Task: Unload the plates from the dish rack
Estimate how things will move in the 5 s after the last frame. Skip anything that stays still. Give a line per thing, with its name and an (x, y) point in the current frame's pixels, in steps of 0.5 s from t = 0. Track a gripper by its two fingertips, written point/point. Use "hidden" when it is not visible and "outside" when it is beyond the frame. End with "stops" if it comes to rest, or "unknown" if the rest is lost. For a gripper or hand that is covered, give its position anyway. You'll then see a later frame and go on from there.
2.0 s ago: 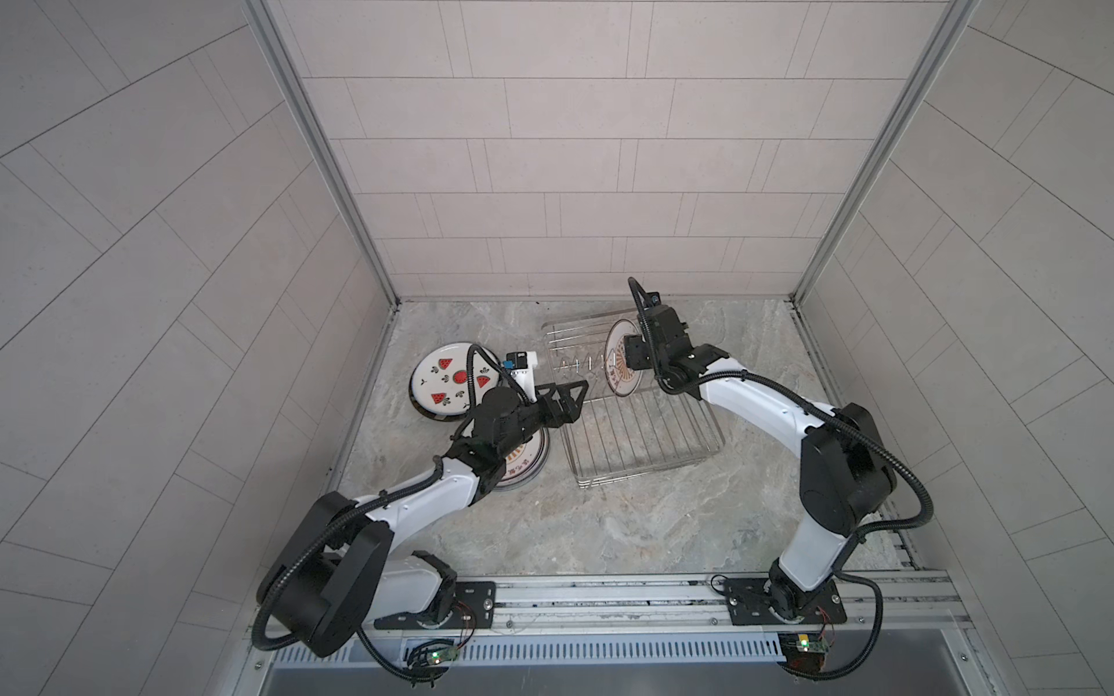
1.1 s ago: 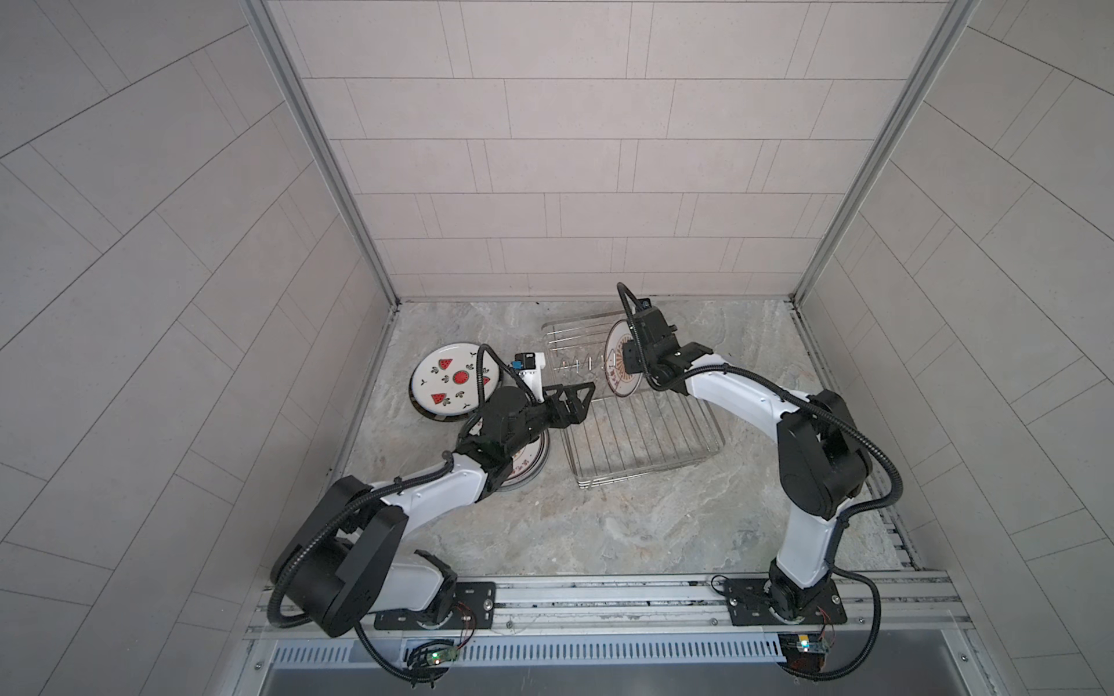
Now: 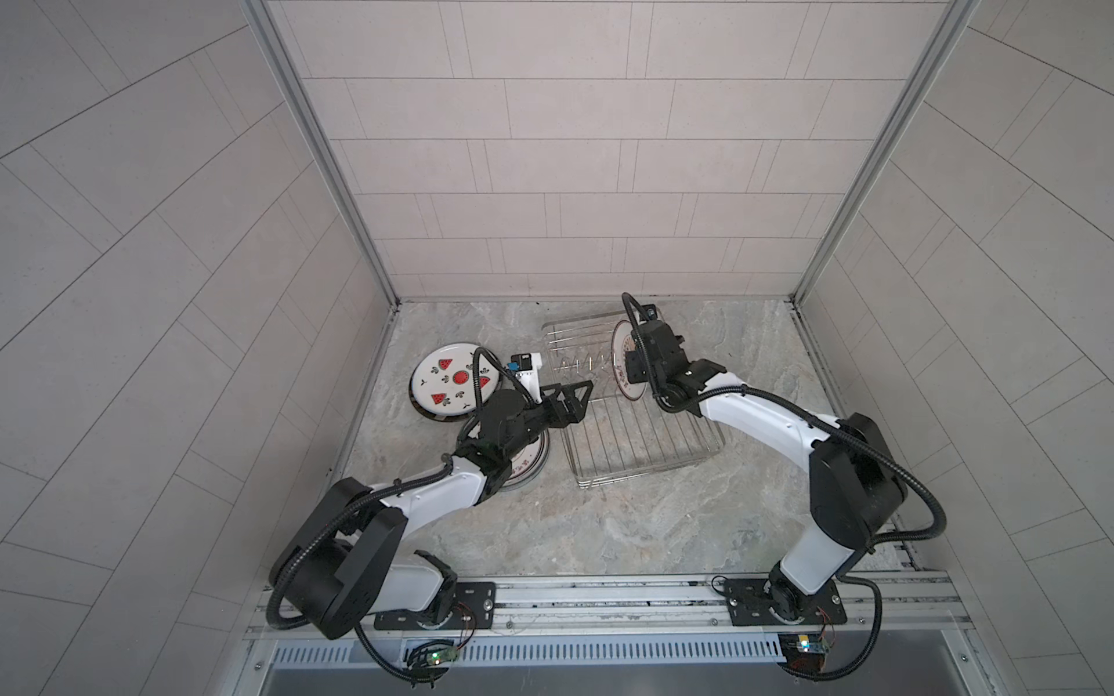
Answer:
white plate with orange sunburst pattern: (628, 360) (664, 357) (678, 380) (652, 400) (631, 411) (625, 415) (626, 417) (607, 408) (562, 396) (523, 404) (510, 419)
left gripper: (594, 381)/(587, 398) (584, 384)/(577, 402) (581, 394)/(570, 407) (591, 409)/(572, 403) (598, 415)/(583, 408) (600, 419)/(591, 418) (601, 420)/(593, 419) (583, 414)/(576, 416) (542, 410)/(538, 416) (507, 421)/(506, 428) (494, 435)/(493, 442)
right gripper: (627, 365)/(635, 365) (667, 370)/(676, 370) (694, 376)/(699, 385) (672, 394)/(679, 403) (652, 400)/(659, 408) (643, 405)/(653, 414) (635, 408)/(654, 427) (631, 411)/(666, 449) (638, 409)/(668, 451) (627, 425)/(659, 466) (608, 438)/(641, 475)

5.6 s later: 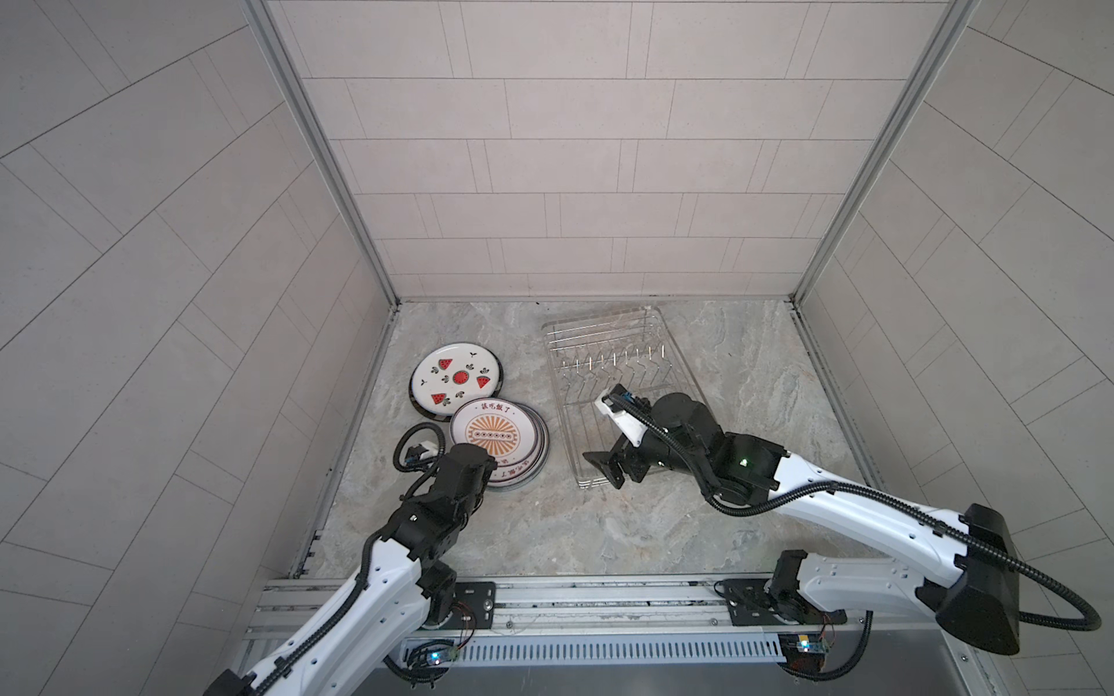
left gripper: (477, 452)/(477, 459) (484, 454)/(484, 460) (485, 452)/(485, 458) (483, 449)/(488, 458) (479, 442)/(500, 456) (462, 440)/(495, 459) (446, 423)/(484, 429) (413, 403)/(456, 379) (390, 411)/(444, 386) (407, 405)/(467, 390) (414, 403)/(473, 391)
right gripper: (583, 454)/(618, 487) (583, 454)/(618, 487) (584, 453)/(619, 487) (586, 452)/(620, 487) (587, 452)/(620, 487) (590, 445)/(623, 482) (632, 398)/(653, 435) (722, 344)/(719, 375) (755, 391)/(748, 419) (741, 393)/(735, 419) (725, 395)/(721, 421)

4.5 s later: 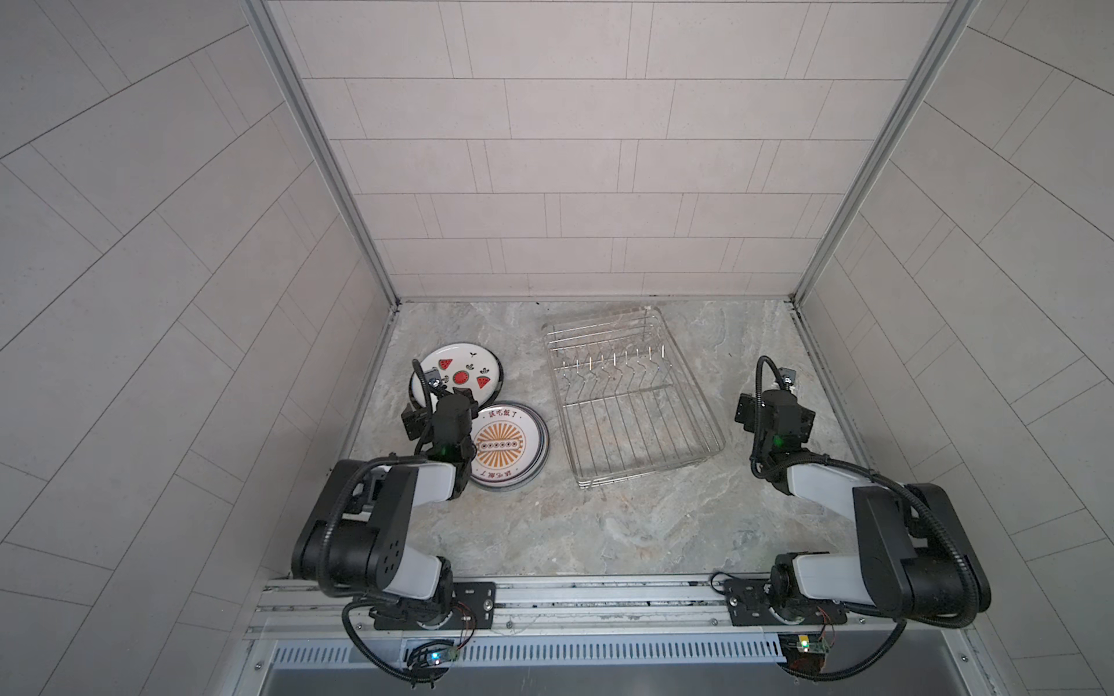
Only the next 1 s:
right gripper: (741, 393)/(735, 419) (725, 395)/(721, 421) (719, 396)/(717, 421)

